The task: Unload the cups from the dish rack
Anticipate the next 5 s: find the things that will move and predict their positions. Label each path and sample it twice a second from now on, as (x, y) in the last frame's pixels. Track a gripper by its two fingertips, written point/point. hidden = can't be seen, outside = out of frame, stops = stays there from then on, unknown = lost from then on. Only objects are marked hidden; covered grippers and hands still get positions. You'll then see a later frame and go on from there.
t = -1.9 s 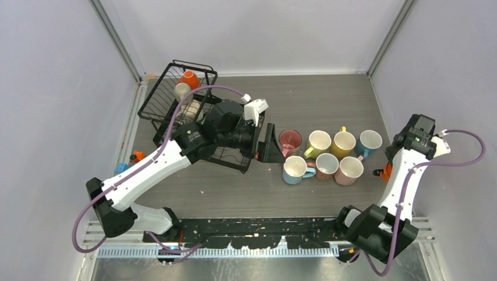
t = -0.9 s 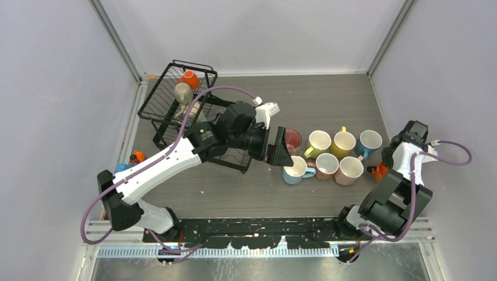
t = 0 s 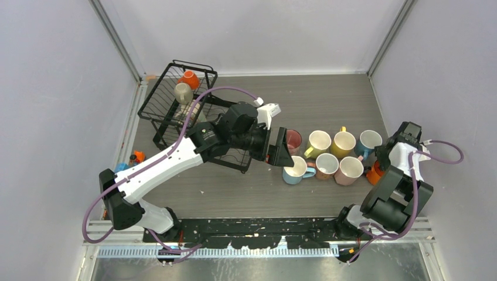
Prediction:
robot's left gripper: (276, 158)/(294, 164) (276, 157)/(294, 164) (275, 155)/(293, 162) (265, 147)/(286, 154) (235, 127)/(260, 133) (228, 121)/(253, 126) (197, 94)/(225, 92) (173, 88)/(197, 80) (169, 89)/(188, 81) (175, 93)/(191, 87) (176, 99)/(192, 92)
robot's right gripper: (377, 156)/(380, 167) (380, 149)/(387, 171) (377, 139)/(386, 162) (356, 127)/(370, 148) (341, 125)/(357, 144) (335, 122)/(350, 140) (326, 123)/(343, 140) (319, 122)/(337, 138) stops

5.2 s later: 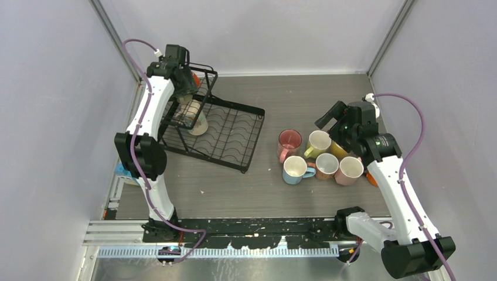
small beige cup: (184, 95) (184, 90) (186, 82) (201, 81) (233, 90) (249, 93) (254, 92) (258, 95) (260, 95) (265, 97) (280, 106)
robot's left gripper: (177, 99)/(192, 93) (175, 90)/(190, 84) (180, 83)/(194, 76) (196, 77)/(210, 67) (238, 94)/(247, 82) (255, 95)/(259, 80) (260, 96)/(263, 80) (264, 99)/(268, 84) (268, 100)/(271, 84) (268, 102)/(274, 80) (261, 108)/(271, 90)
robot's right gripper: (317, 123)/(334, 138) (316, 123)/(333, 138) (309, 119)/(326, 133) (294, 107)/(309, 119) (275, 97)/(288, 107) (265, 93)/(272, 97) (257, 96)/(264, 98) (257, 93)/(262, 94) (258, 92)/(259, 92) (261, 93)/(262, 93) (275, 102)/(277, 102)

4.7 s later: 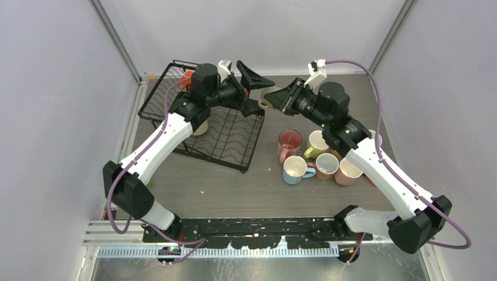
small beige cup: (269, 98) (289, 112) (311, 142) (319, 152) (323, 157) (327, 161) stops
robot's left gripper: (267, 104)/(274, 83) (256, 109)/(267, 93) (246, 113)/(261, 102) (245, 116)/(260, 106) (245, 118)/(260, 108) (245, 119)/(260, 109) (245, 120)/(260, 110) (245, 120)/(260, 110) (245, 121)/(260, 111) (237, 109)/(255, 101) (199, 85)/(223, 78)
robot's right gripper: (267, 96)/(268, 96) (285, 110)/(286, 111) (307, 139)/(309, 140) (316, 152)/(318, 153) (319, 155)/(321, 156) (321, 157)/(323, 158) (320, 156)/(323, 159) (319, 155)/(326, 160) (319, 148)/(336, 161) (322, 144)/(342, 158) (320, 144)/(339, 158)

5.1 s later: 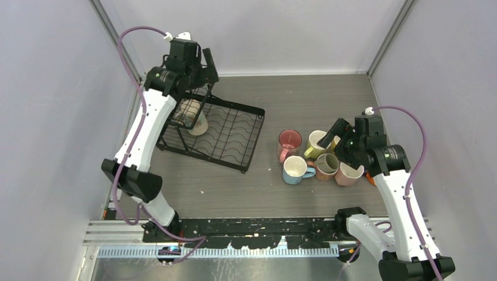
small orange cup: hidden (189, 80) (189, 80) (189, 80) (190, 82) (190, 83) (190, 84) (188, 81) (187, 74) (196, 69) (223, 84)
robot's left gripper: (191, 83)/(215, 76) (184, 75)/(207, 68) (177, 77)/(199, 69) (179, 82)/(198, 74) (182, 81)/(194, 76) (182, 82)/(194, 76) (182, 84)/(195, 78) (179, 82)/(192, 77) (177, 73)/(190, 67) (184, 67)/(197, 59) (211, 77)/(222, 68)
robot's right gripper: (319, 143)/(339, 157) (319, 141)/(338, 155) (319, 141)/(338, 155) (318, 142)/(337, 156) (317, 143)/(336, 157) (316, 143)/(335, 157) (315, 144)/(333, 157) (314, 142)/(332, 156) (313, 136)/(330, 150) (311, 117)/(325, 132) (294, 106)/(308, 117)

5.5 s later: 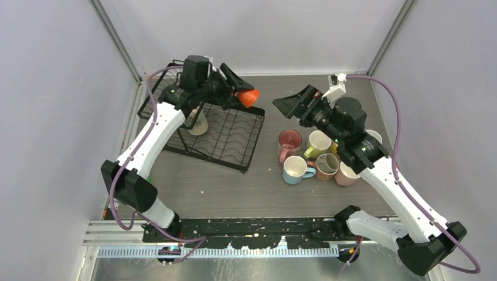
small orange cup: (248, 97) (260, 103) (270, 107) (276, 108) (278, 108) (285, 113) hidden hidden (324, 134) (321, 138) (321, 139)
robot's left gripper: (245, 99)/(253, 88) (264, 107)/(270, 95) (272, 110)/(278, 97) (277, 110)/(282, 98) (277, 115)/(284, 95) (276, 117)/(285, 98) (265, 115)/(276, 98) (255, 112)/(270, 100) (250, 123)/(267, 116) (249, 128)/(266, 121) (249, 130)/(266, 124)
robot's right gripper: (275, 101)/(289, 108) (271, 107)/(282, 111) (271, 106)/(279, 108) (272, 104)/(275, 105) (273, 105)/(274, 105) (280, 110)/(281, 110) (294, 118)/(295, 118) (307, 129)/(308, 130) (316, 128)/(317, 129) (313, 129)/(315, 130) (313, 132)/(315, 133)

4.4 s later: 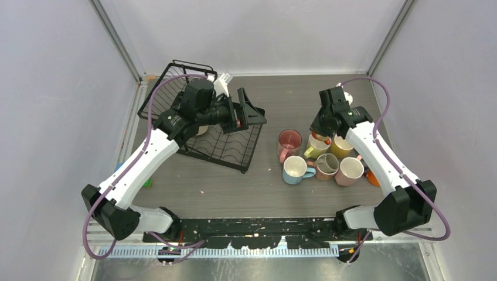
robot's left gripper: (249, 127)/(266, 120) (249, 129)/(266, 123) (249, 131)/(266, 125) (249, 131)/(266, 125) (249, 132)/(266, 126) (249, 132)/(266, 126) (249, 132)/(266, 126) (249, 132)/(266, 126) (249, 132)/(266, 127) (245, 131)/(263, 126) (224, 124)/(246, 121)
robot's right gripper: (313, 129)/(314, 130) (313, 132)/(315, 132) (313, 133)/(315, 134) (313, 133)/(314, 134) (310, 134)/(314, 136) (309, 133)/(315, 136) (309, 133)/(316, 136) (309, 132)/(317, 136) (312, 130)/(320, 134) (312, 121)/(324, 128) (274, 113)/(294, 120)

